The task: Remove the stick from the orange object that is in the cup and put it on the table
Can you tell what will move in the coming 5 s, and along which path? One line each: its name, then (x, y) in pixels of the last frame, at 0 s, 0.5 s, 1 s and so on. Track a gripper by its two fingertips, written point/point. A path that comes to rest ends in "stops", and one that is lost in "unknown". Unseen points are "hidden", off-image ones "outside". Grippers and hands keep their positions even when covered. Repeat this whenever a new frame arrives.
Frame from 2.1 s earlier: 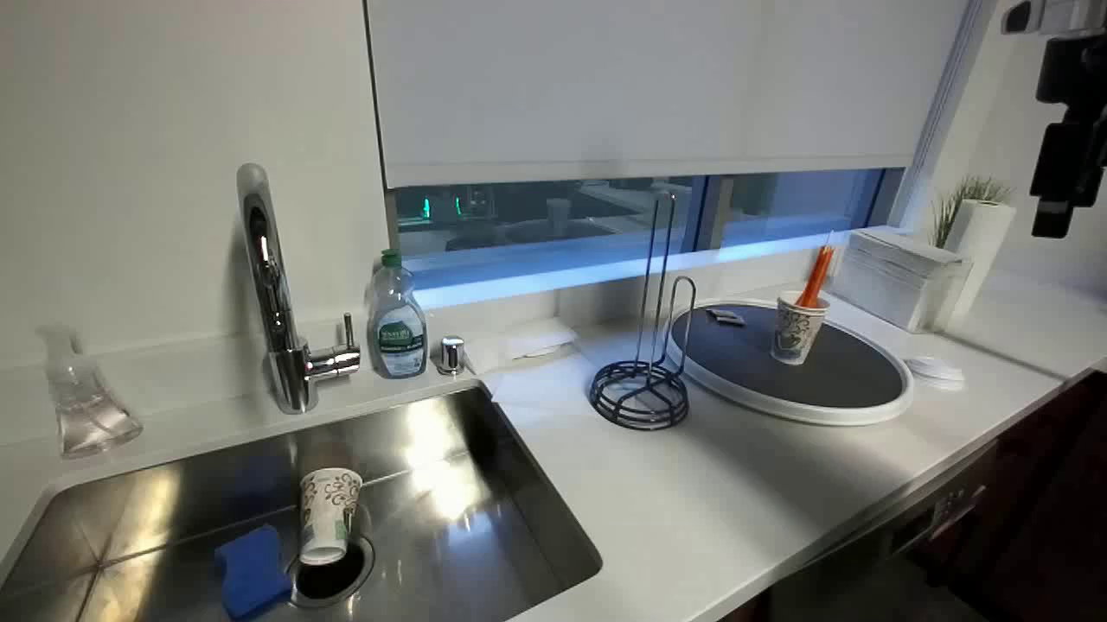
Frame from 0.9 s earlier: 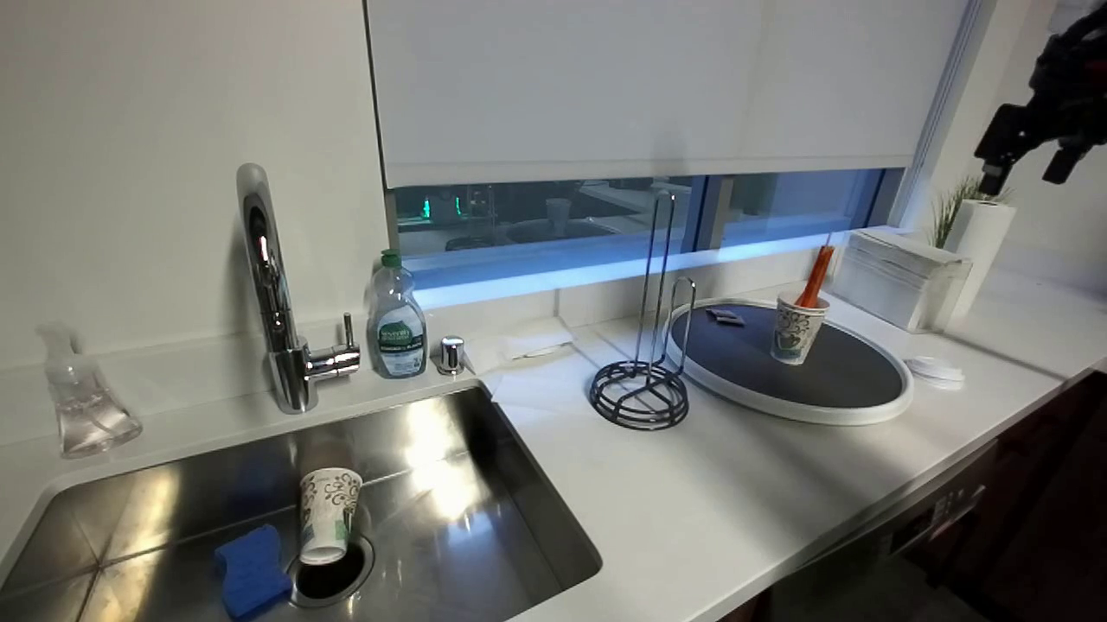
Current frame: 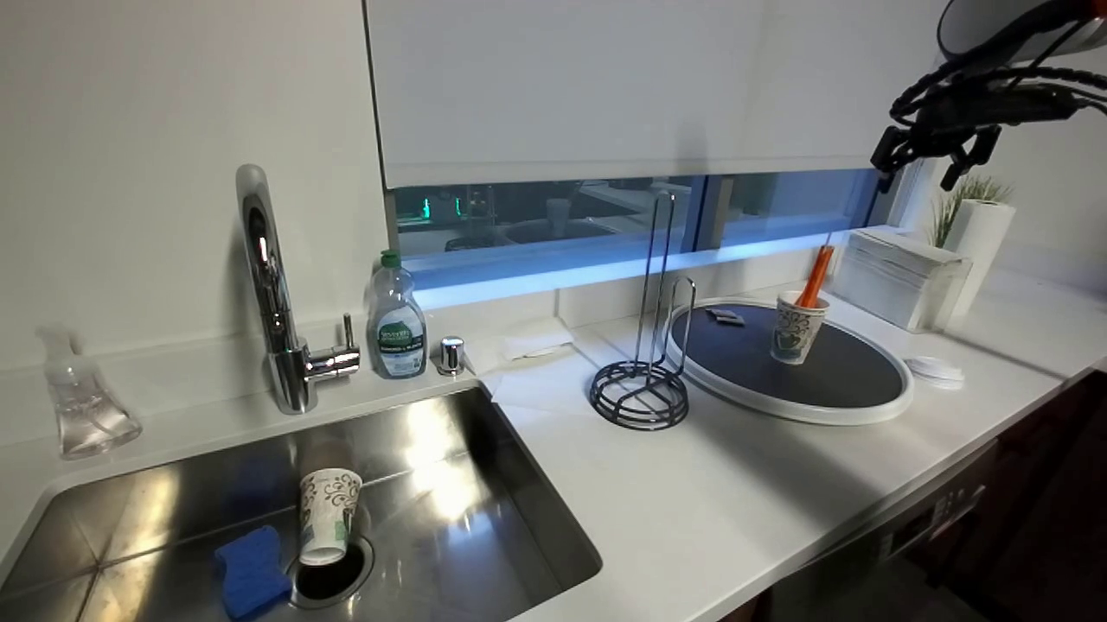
gripper: (945, 189)/(887, 193) (922, 200)/(863, 195) (871, 221)/(820, 211) (865, 235)/(816, 225) (847, 243)/(817, 237) (848, 246)/(816, 240) (831, 244)/(826, 244) stops

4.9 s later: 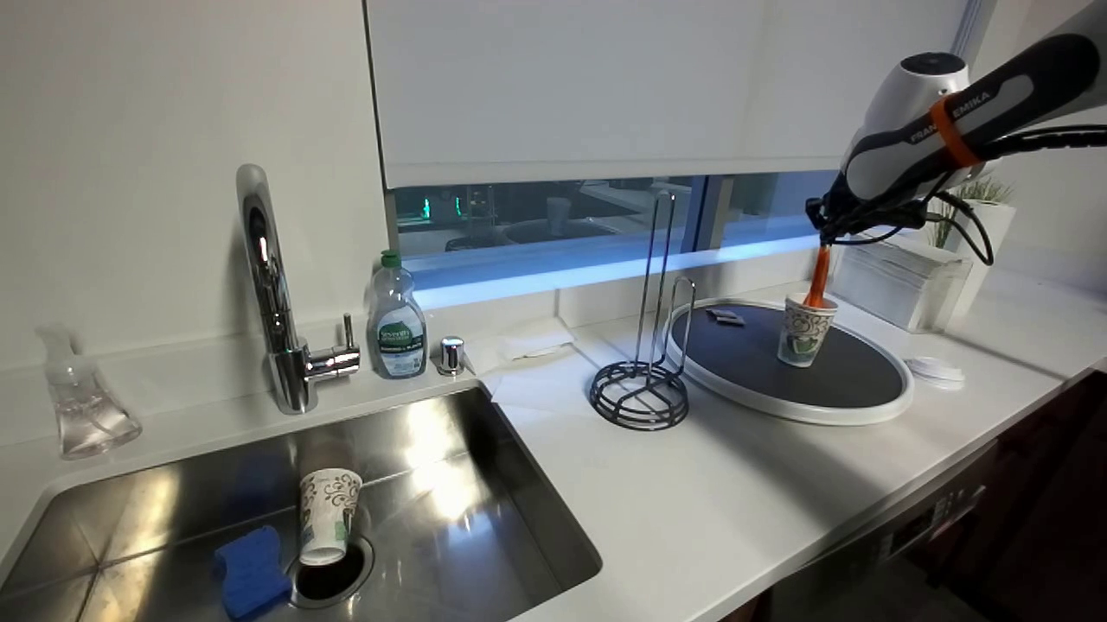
thin wooden stick: (816, 289) (817, 286) (815, 288) (813, 284) (817, 269) (829, 239) (838, 208) (845, 185) (854, 167) (869, 200) (900, 243)
gripper: (828, 243)/(825, 242) (832, 239)/(823, 238) (827, 241)/(818, 240) (823, 234)/(820, 234) (829, 216)/(826, 216) (844, 186)/(841, 186) (856, 157)/(852, 156) (866, 132)/(863, 132) (876, 112)/(872, 112) (886, 148)/(882, 148) (919, 190)/(915, 190)

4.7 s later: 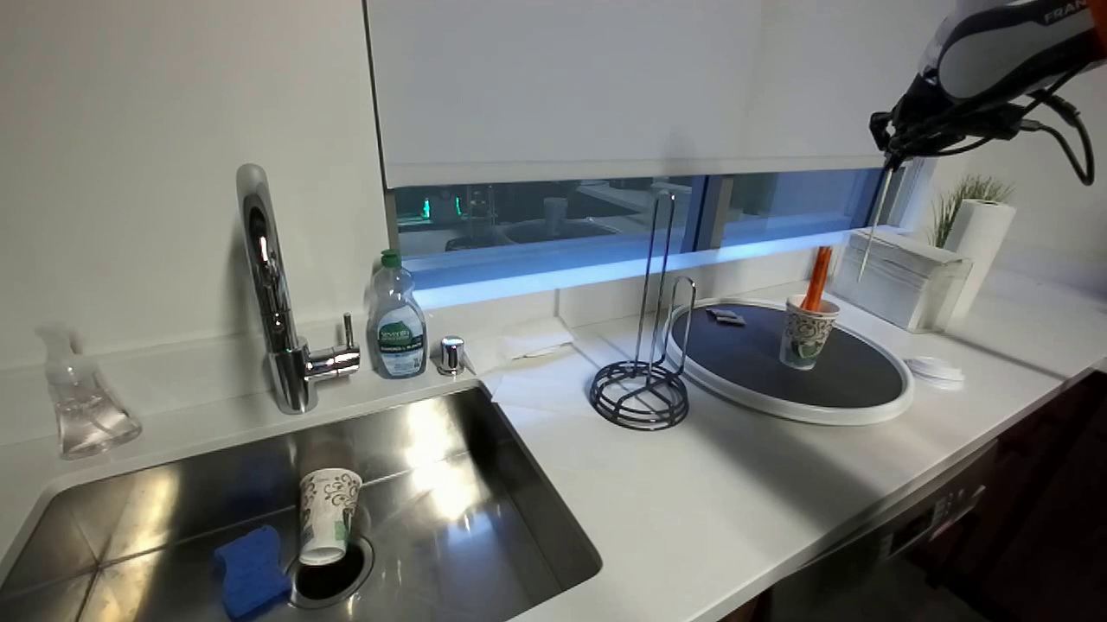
thin wooden stick: (875, 218) (913, 255) (916, 284) (910, 311) (904, 338) (892, 352) (880, 363) (867, 374) stops
gripper: (892, 169)/(888, 168) (928, 201)/(924, 201) (918, 241)/(914, 240) (914, 277)/(910, 277) (912, 297)/(908, 297) (903, 307)/(899, 306) (908, 311)/(884, 306) (927, 293)/(874, 281) (944, 262)/(888, 249) (966, 235)/(905, 225) (977, 226)/(913, 219)

